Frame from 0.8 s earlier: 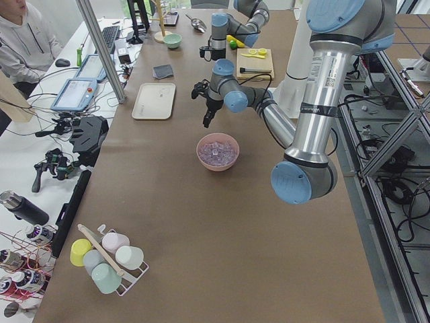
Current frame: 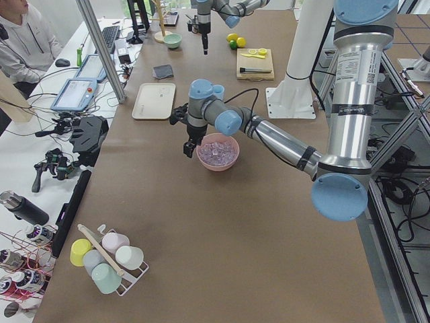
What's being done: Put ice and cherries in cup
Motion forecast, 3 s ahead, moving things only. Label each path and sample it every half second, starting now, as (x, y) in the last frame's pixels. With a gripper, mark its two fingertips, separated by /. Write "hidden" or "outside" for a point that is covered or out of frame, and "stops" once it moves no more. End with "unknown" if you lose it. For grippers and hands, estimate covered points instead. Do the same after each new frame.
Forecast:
robot's left gripper: (190, 157)/(198, 146) (187, 197)/(197, 179) (194, 211)/(202, 191) (196, 217)/(203, 196) (199, 227)/(204, 204) (199, 229)/(203, 206) (200, 230)/(204, 207)
robot's right gripper: (206, 55)/(205, 49) (211, 26)/(208, 20) (217, 12)/(213, 6) stops

